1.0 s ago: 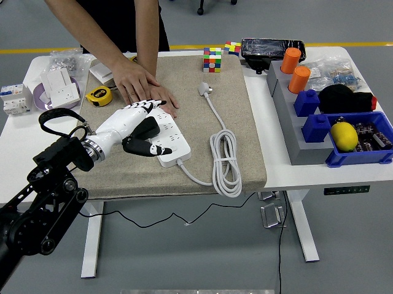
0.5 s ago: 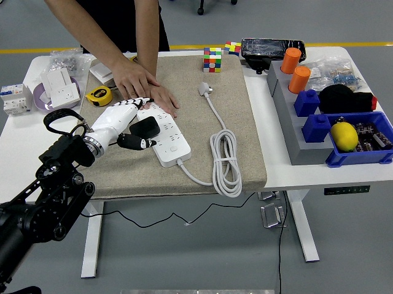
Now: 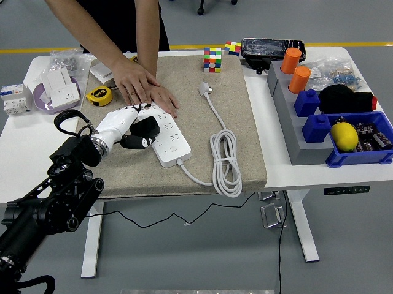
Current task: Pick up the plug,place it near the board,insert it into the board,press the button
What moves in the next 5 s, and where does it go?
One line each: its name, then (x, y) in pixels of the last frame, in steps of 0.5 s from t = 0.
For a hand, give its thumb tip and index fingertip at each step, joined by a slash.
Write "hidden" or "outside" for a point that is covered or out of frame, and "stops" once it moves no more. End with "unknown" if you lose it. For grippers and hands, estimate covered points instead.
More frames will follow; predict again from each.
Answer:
black power adapter plug: (145, 128) (145, 128) (147, 126) (139, 114) (123, 127) (117, 135) (115, 140) stops
white and black robot hand: (154, 140)/(150, 105) (149, 142)/(143, 118) (150, 138)/(142, 116) (143, 126)/(134, 105) (128, 138)/(118, 118) (122, 146)/(114, 126) (122, 141)/(112, 114) (95, 92)/(83, 78) (44, 78)/(64, 81) (16, 78)/(50, 83) (14, 75)/(47, 80)
human hand on the left: (159, 85)/(150, 102) (159, 85)/(150, 102) (159, 85)/(150, 102) (159, 85)/(150, 102) (159, 85)/(150, 103) (159, 85)/(150, 103) (159, 85)/(150, 103) (158, 85)/(150, 103) (160, 79)/(150, 101) (148, 34)/(141, 42) outside
human hand on the right: (134, 113)/(170, 115) (134, 113)/(170, 115) (134, 113)/(170, 115) (134, 113)/(170, 115) (134, 114)/(170, 114) (134, 115)/(170, 114) (134, 115)/(170, 114) (134, 114)/(169, 113) (144, 88)/(167, 102) (160, 20)/(170, 26) outside

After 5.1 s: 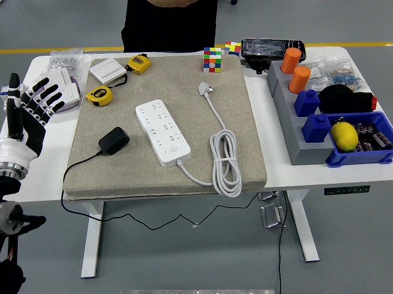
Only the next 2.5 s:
white and black robot hand: (15, 75)/(47, 80) (15, 75)/(47, 80) (17, 71)/(48, 76) (19, 69)/(51, 74) (20, 72)/(50, 77) (24, 74)/(53, 78)

